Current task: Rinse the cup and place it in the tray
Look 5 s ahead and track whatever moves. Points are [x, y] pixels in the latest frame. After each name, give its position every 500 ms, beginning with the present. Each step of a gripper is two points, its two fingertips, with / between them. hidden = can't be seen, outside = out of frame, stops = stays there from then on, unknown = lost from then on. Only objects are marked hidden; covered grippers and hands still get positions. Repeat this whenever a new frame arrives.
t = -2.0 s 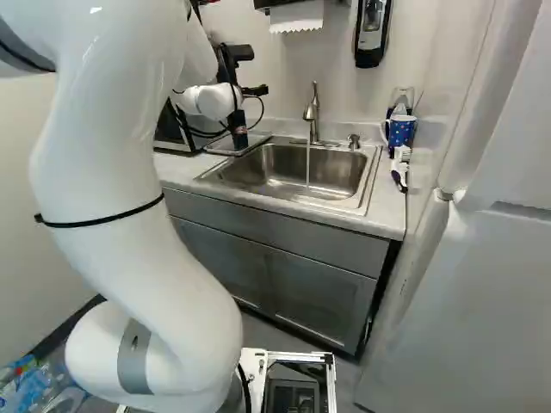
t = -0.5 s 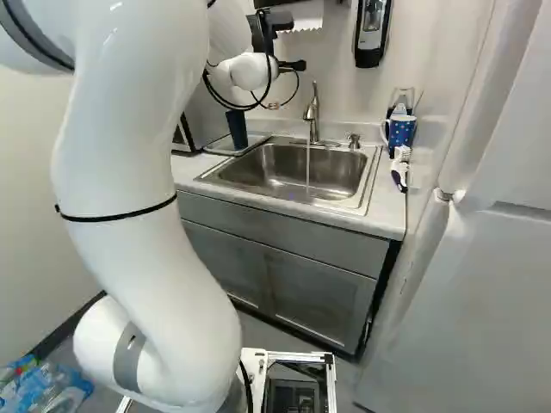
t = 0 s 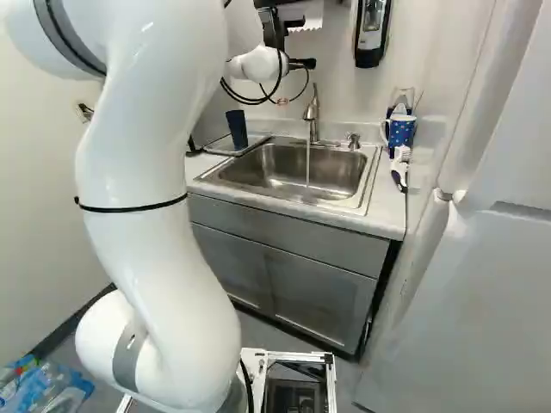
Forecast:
black robot gripper: [282, 63]/[313, 64] [284, 68]/[316, 70] [283, 72]/[315, 74] [283, 77]/[315, 79] [282, 80]/[314, 83] [282, 81]/[314, 84] [282, 83]/[315, 85] [282, 89]/[317, 91] [282, 102]/[321, 105] [284, 123]/[325, 126] [284, 139]/[326, 143]

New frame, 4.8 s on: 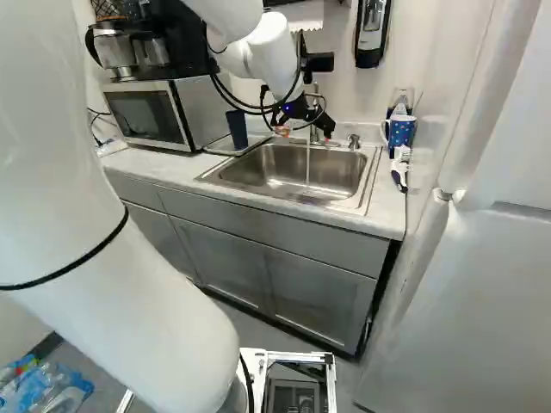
black robot gripper: [284, 138]/[326, 142] [284, 140]/[326, 145] [290, 112]/[332, 114] [295, 83]/[337, 84] [296, 66]/[336, 67] [296, 60]/[332, 63] [295, 60]/[329, 62] [294, 61]/[327, 63] [293, 63]/[325, 66] [292, 66]/[324, 69] [288, 71]/[321, 74]

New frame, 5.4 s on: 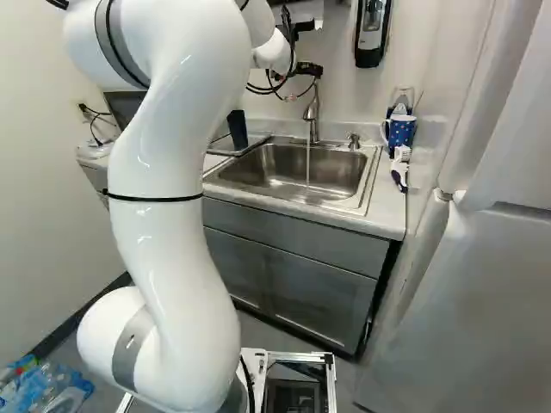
black robot gripper: [285, 77]/[319, 78] [281, 84]/[316, 83] [278, 87]/[315, 86] [278, 88]/[314, 87] [278, 89]/[315, 88] [277, 90]/[315, 89] [280, 93]/[319, 93] [286, 98]/[327, 98] [286, 108]/[328, 109] [286, 118]/[328, 120] [285, 126]/[328, 128]

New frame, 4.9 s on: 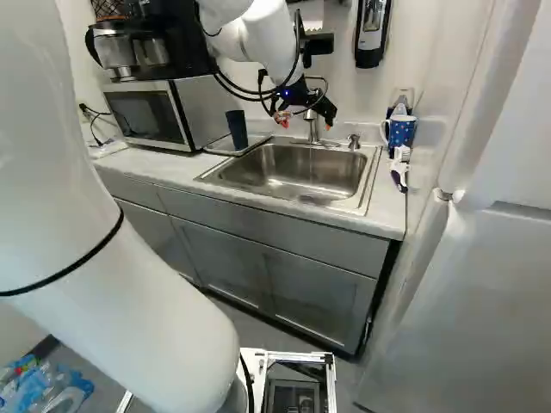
black robot gripper: [285, 127]/[328, 130] [286, 116]/[329, 118] [288, 106]/[329, 105] [287, 97]/[327, 95] [282, 92]/[321, 86] [275, 92]/[313, 85] [274, 93]/[311, 86] [274, 94]/[311, 87] [274, 97]/[311, 90] [275, 99]/[313, 93] [281, 97]/[321, 90]

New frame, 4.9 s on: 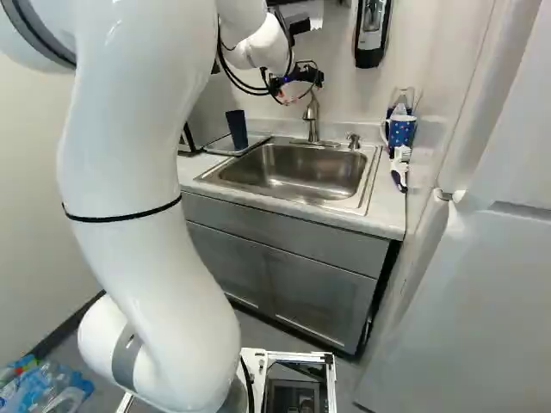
metal faucet handle: [313, 96] [313, 96] [313, 96] [313, 96] [313, 96] [313, 96] [314, 96] [319, 95] [330, 94] hidden hidden
black robot gripper: [280, 96]/[319, 89] [286, 102]/[327, 96] [289, 114]/[331, 109] [286, 129]/[329, 128] [284, 134]/[328, 133] stops

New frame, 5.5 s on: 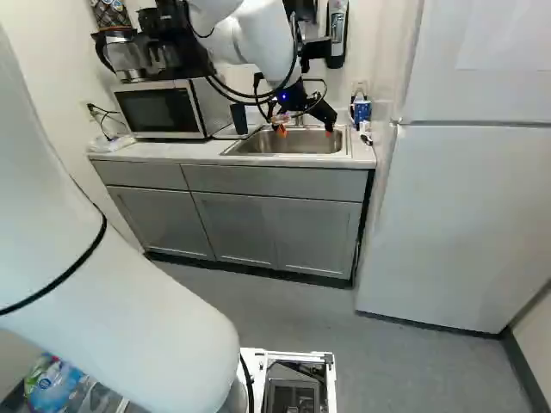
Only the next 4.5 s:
black robot gripper: [283, 137]/[328, 137] [283, 137]/[328, 137] [283, 137]/[328, 137] [282, 137]/[327, 138] [279, 141]/[324, 143] [273, 148]/[317, 150] [266, 156]/[308, 159] [256, 167]/[297, 170] [247, 178]/[288, 181] [243, 185]/[283, 188]

